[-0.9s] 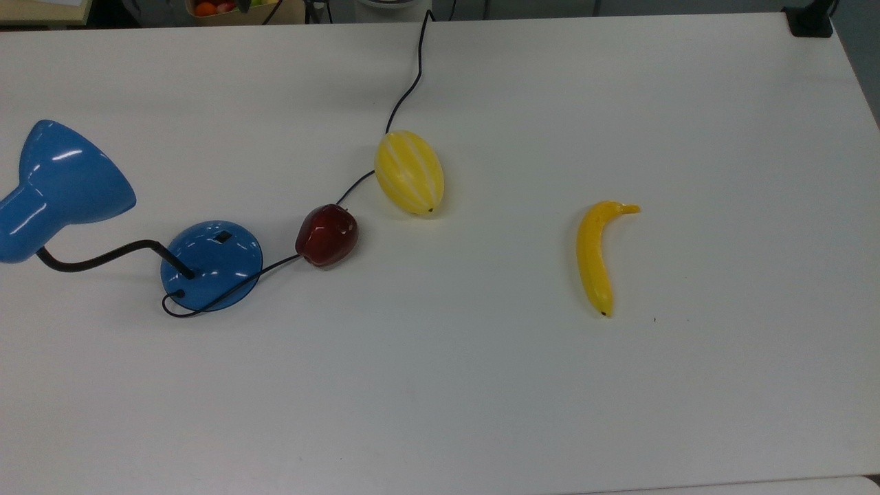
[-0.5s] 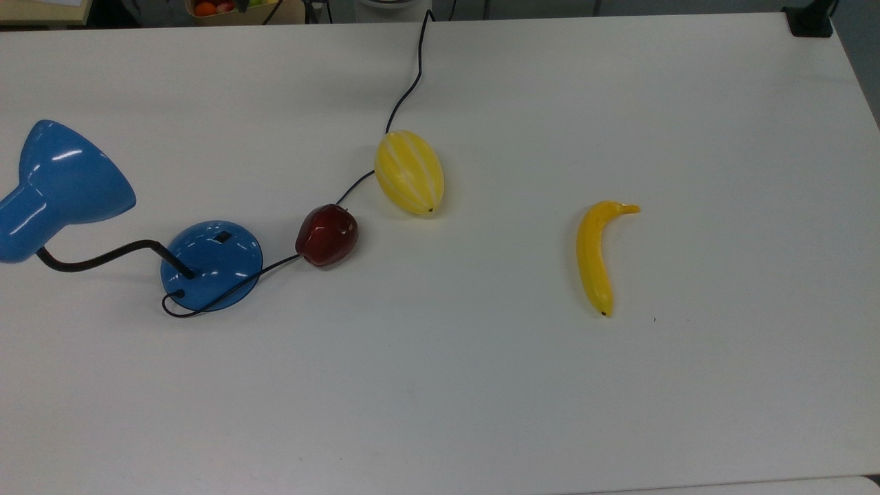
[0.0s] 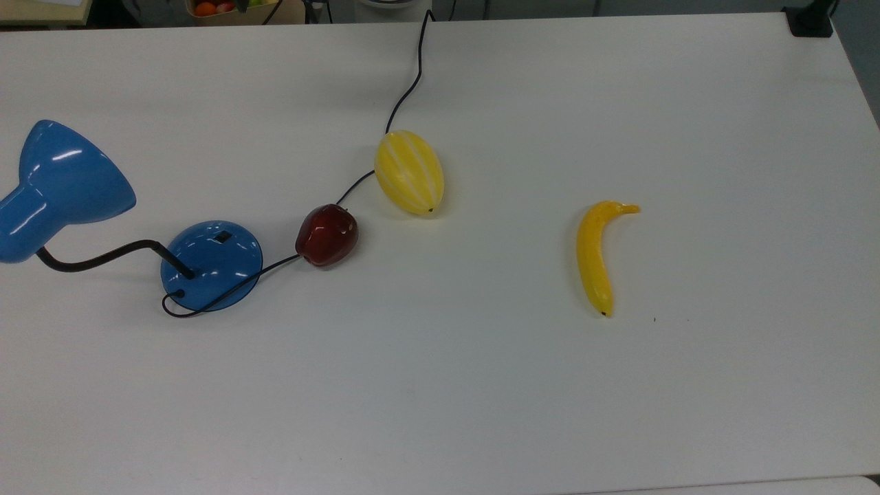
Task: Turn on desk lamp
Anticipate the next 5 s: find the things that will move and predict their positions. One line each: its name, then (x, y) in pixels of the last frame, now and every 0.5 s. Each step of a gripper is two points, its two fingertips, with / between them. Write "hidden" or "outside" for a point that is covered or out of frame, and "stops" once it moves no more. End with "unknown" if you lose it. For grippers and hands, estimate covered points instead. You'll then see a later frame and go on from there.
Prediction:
gripper: (249, 12)/(313, 20) (249, 12)/(313, 20) (249, 12)/(313, 20) (248, 17)/(312, 25) (242, 34)/(306, 44) (256, 53)/(318, 67) (264, 65)/(326, 80) (246, 114)/(282, 126) (225, 188)/(225, 188) (207, 211)/(208, 211) (211, 226)/(212, 227)

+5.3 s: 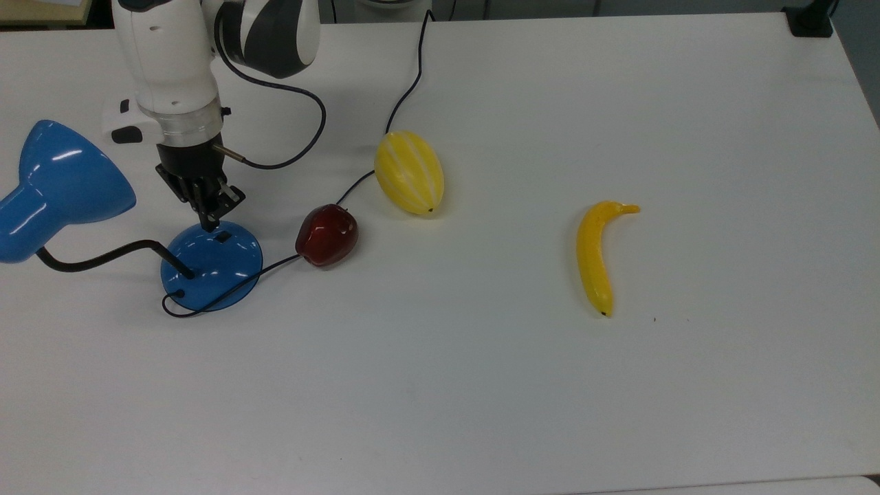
gripper: (213, 232)/(213, 232) (218, 237)/(218, 237) (213, 248)/(214, 248) (213, 249)/(214, 250) (214, 248)/(215, 248) (222, 245)/(223, 245) (223, 245)/(223, 245) (222, 246)/(223, 246) (222, 248)/(222, 248) (215, 231)/(225, 235) (250, 110)/(286, 120)

